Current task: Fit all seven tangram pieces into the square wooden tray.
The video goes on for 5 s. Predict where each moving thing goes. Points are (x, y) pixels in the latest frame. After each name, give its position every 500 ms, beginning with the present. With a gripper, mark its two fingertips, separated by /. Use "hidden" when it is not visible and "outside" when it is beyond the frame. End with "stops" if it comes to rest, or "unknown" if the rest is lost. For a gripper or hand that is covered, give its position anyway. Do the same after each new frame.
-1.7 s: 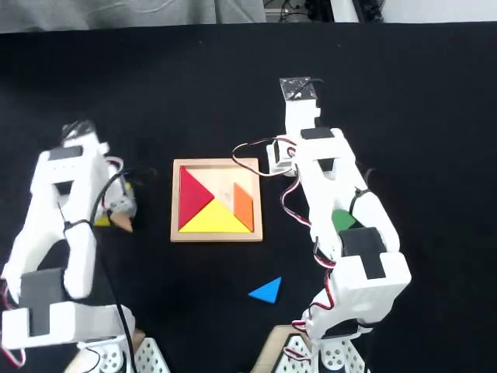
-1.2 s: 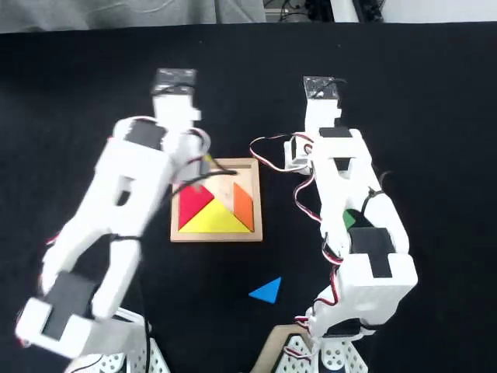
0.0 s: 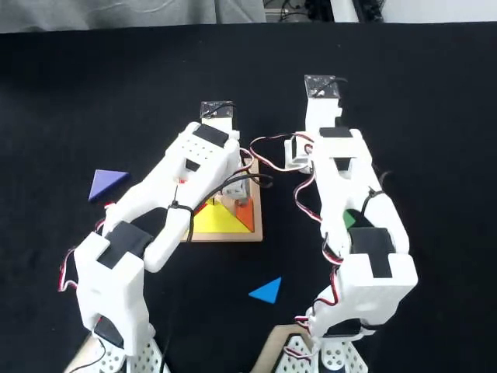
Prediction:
green square: (338, 220) (338, 220) (338, 220) (338, 220) (338, 220) hidden hidden (335, 214) (304, 187) (241, 169) (215, 180)
left gripper: (214, 202)/(242, 200) (173, 181)/(209, 178) (127, 177)/(168, 173) (78, 234)/(114, 228) (87, 257)/(115, 250) (88, 255)/(111, 242) (92, 255)/(116, 242) stops
right gripper: (322, 174)/(300, 171) (322, 174)/(300, 171) (323, 174)/(301, 171) (336, 177)/(310, 176) (357, 195)/(330, 207) (362, 228)/(335, 246) (355, 221)/(329, 237) (347, 205)/(323, 218) (315, 179)/(290, 191) (251, 161)/(229, 175) (225, 171)/(203, 185)

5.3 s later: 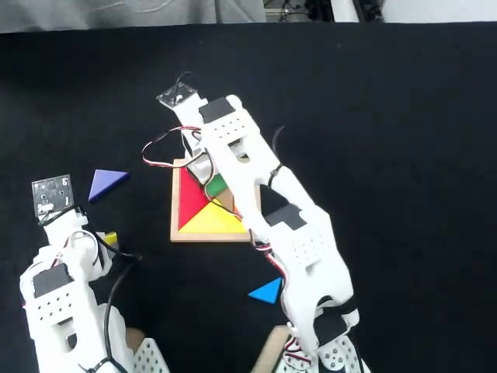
right gripper: (225, 173)/(203, 186) (226, 173)/(204, 186) (227, 173)/(206, 187) (231, 171)/(212, 184) (238, 165)/(224, 174) (241, 165)/(230, 172) (236, 173)/(225, 180) (235, 177)/(224, 183) (236, 178)/(225, 185) (234, 172)/(223, 178) (235, 160)/(224, 166)

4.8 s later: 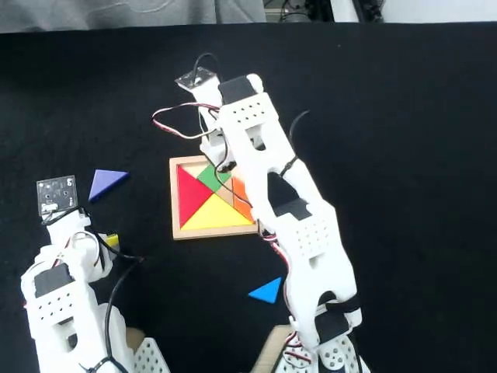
right gripper: (234, 164)/(223, 170) (237, 154)/(225, 160) (278, 203)/(266, 211) (308, 248)/(297, 260) (297, 279)/(288, 299) (291, 293)/(284, 316) (290, 295)/(282, 318) (289, 297)/(281, 320) (283, 293)/(277, 315) (276, 287)/(273, 311) (274, 286)/(272, 310)

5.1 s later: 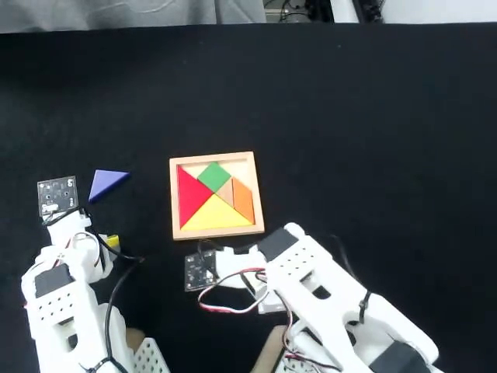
right gripper: (273, 285)/(272, 309) (268, 295)/(265, 319) (276, 291)/(274, 312) (273, 295)/(271, 315) (272, 294)/(271, 310) (269, 290)/(269, 306) (254, 262)/(253, 278) (226, 192)/(224, 208) (205, 171)/(202, 186) (197, 161)/(193, 177) (209, 154)/(203, 170)

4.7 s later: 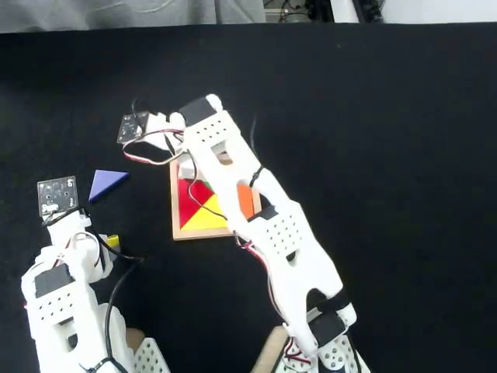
left gripper: (93, 256)/(118, 245) (93, 256)/(118, 245) (93, 256)/(118, 245) (93, 256)/(118, 245) (93, 256)/(118, 245) (93, 256)/(118, 245) (93, 256)/(118, 245) (71, 214)/(104, 202) (34, 152)/(74, 143) (69, 154)/(108, 147) (100, 158)/(135, 154)
right gripper: (197, 161)/(193, 177) (217, 149)/(210, 165) (236, 138)/(226, 153) (270, 190)/(258, 206) (305, 268)/(292, 282) (313, 263)/(297, 273) (315, 237)/(295, 242) stops

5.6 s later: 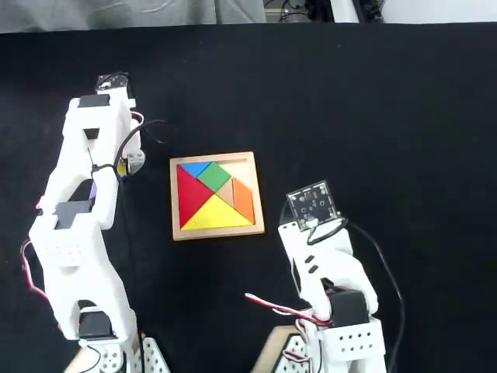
purple triangle: (105, 182) (105, 182) (102, 184) (85, 195) (90, 196) (92, 197) (92, 197) (92, 197) (92, 197) (94, 200) (99, 208)
left gripper: (119, 172)/(132, 171) (116, 164)/(127, 165) (115, 167)/(125, 167) (106, 201)/(115, 202) (76, 208)/(87, 207) (62, 213)/(81, 202) (73, 218)/(107, 183) (76, 215)/(110, 180) (77, 210)/(106, 180) (80, 204)/(104, 182) (84, 200)/(105, 185)

